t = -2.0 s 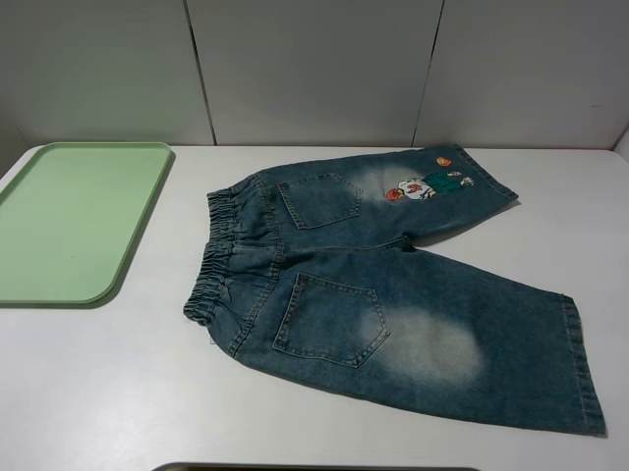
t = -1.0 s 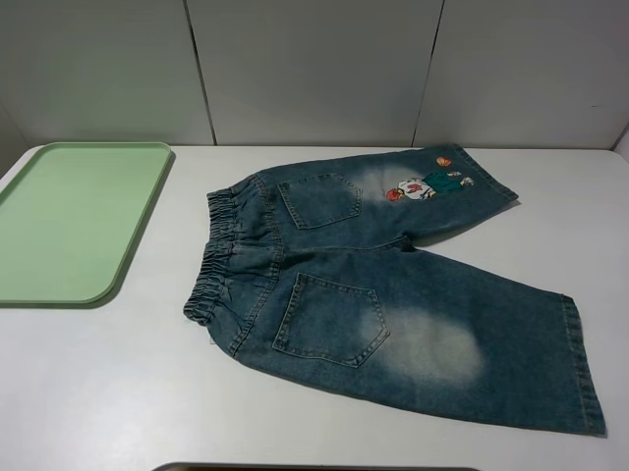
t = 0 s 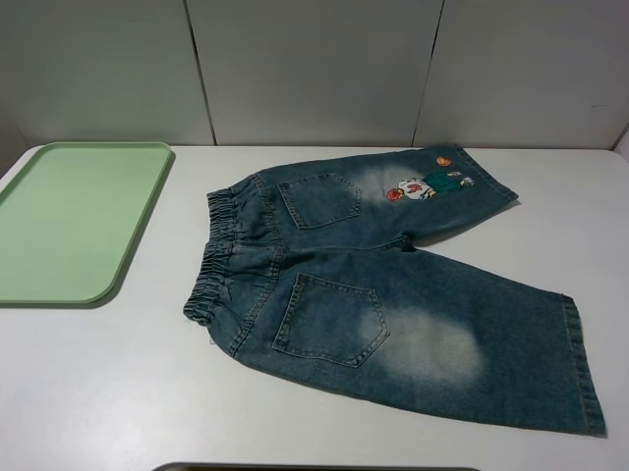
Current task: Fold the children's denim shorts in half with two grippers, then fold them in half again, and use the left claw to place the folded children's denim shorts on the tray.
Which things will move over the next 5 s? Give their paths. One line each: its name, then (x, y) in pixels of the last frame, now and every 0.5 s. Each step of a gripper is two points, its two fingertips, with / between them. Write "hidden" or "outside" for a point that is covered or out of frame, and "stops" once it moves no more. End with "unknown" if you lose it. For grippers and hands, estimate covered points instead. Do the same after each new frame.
left gripper: outside (8, 343)/(86, 325) (75, 372)/(133, 362) (131, 382)/(175, 376) (161, 375)/(200, 370) (176, 372)/(210, 368) (178, 374)/(208, 371) (178, 374)/(208, 371) (178, 374)/(208, 371) (191, 359)/(212, 357) (210, 336)/(218, 336)
right gripper: outside (457, 273)/(526, 284) (469, 330)/(529, 346) (515, 408)/(568, 435) (543, 448)/(593, 469) (545, 454)/(596, 469) (552, 462)/(601, 469) (563, 462)/(609, 469) (564, 458)/(605, 469) (557, 446)/(583, 455) (545, 420)/(553, 424)

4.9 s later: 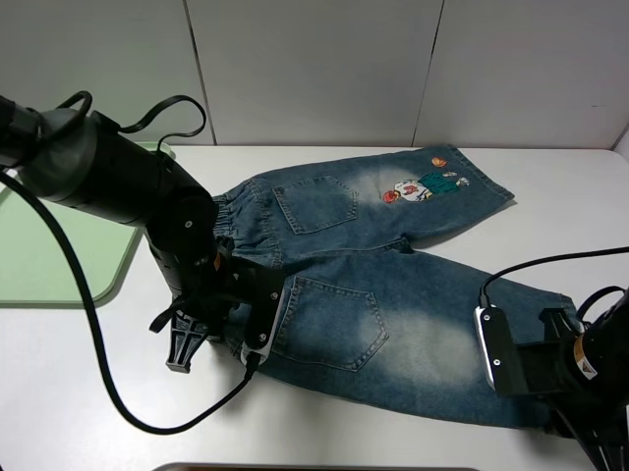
children's denim shorts: (386, 291) (385, 290) (384, 285) (379, 278) (366, 268) (364, 278) (367, 270) (363, 264) (334, 251) (311, 247) (305, 247)
left gripper: (210, 337)/(218, 337) (210, 332)/(218, 332) (207, 321)/(215, 321) (195, 306)/(203, 306) (160, 285)/(168, 284) (119, 276)/(126, 274) (120, 259)/(128, 257) (152, 258)/(160, 256) stops
right gripper: (550, 428)/(558, 432) (537, 401)/(545, 405) (551, 391)/(558, 395) (565, 373)/(573, 377) (581, 337)/(589, 340) (603, 305)/(611, 309) (603, 268)/(611, 272) (577, 264)/(584, 267) (492, 195)/(499, 197) (425, 172)/(432, 174) (413, 172)/(422, 173)

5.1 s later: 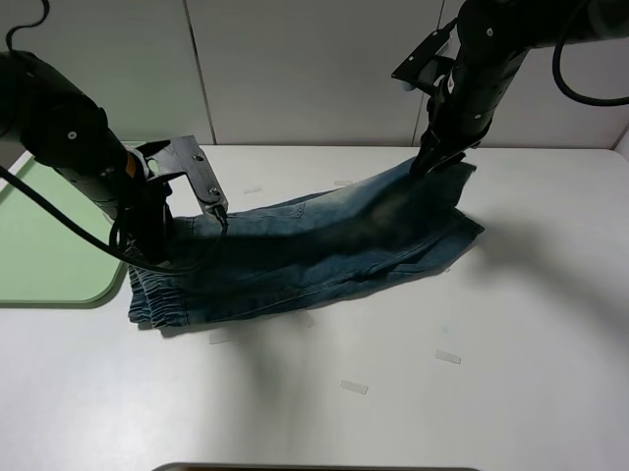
left gripper: (152, 259)/(161, 255) (155, 258)/(178, 255) (122, 233)/(155, 232) (41, 192)/(87, 191) outside outside outside outside outside outside outside
right gripper: (414, 173)/(424, 174) (425, 181)/(466, 151) (430, 186)/(488, 147) (425, 177)/(491, 145) (421, 171)/(489, 143) (419, 171)/(488, 144) (417, 171)/(486, 145) (415, 168)/(484, 143) (422, 173)/(489, 151) (427, 186)/(490, 168) (428, 202)/(486, 186)

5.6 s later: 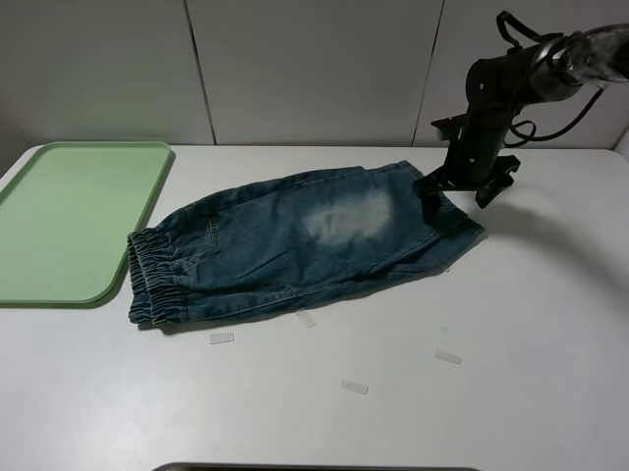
children's denim shorts: (300, 243) (300, 243) (302, 243) (322, 241) (378, 223) (441, 195) (453, 202) (427, 218) (404, 226) (399, 228) (399, 229)
right gripper: (429, 220)/(482, 207) (429, 223)/(480, 214) (437, 221)/(443, 219) (458, 218)/(464, 216) (503, 157)/(509, 155) (559, 104)/(566, 102) (534, 115)/(541, 113) (471, 159)/(478, 157) (402, 178)/(409, 176) (366, 214)/(375, 212) (362, 193)/(397, 176)

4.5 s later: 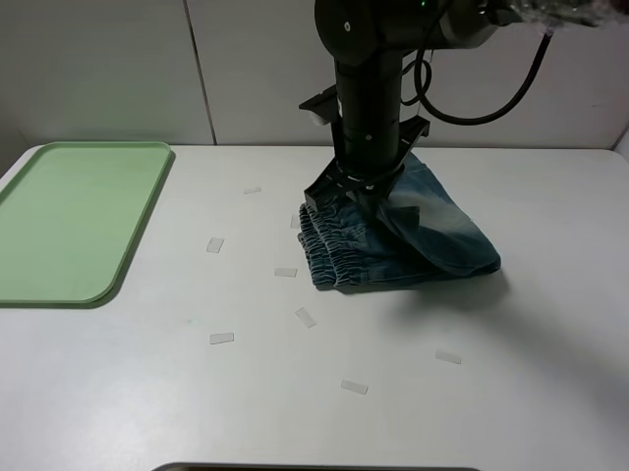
right gripper: (367, 215)/(374, 213) (362, 194)/(396, 178) (357, 174)/(418, 143) (378, 174)/(460, 135) (501, 257)/(581, 235) outside outside outside outside outside outside

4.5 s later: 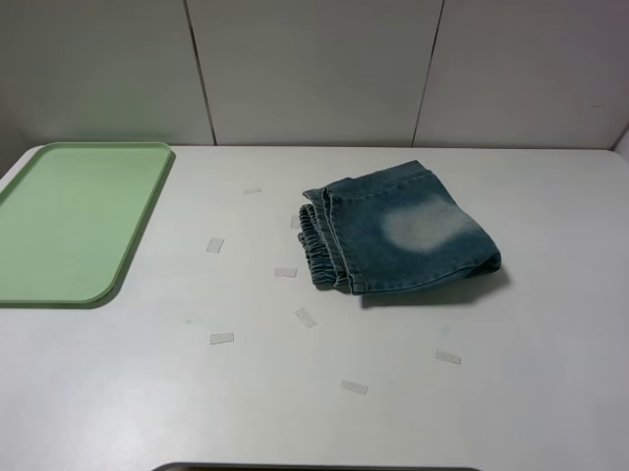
left gripper: outside outside outside (73, 197)/(150, 186) (162, 217)/(233, 208) (251, 238)/(316, 230) (293, 247)/(356, 238) (305, 248)/(364, 238) (317, 249)/(356, 240) (327, 246)/(338, 240) (322, 236)/(333, 232)

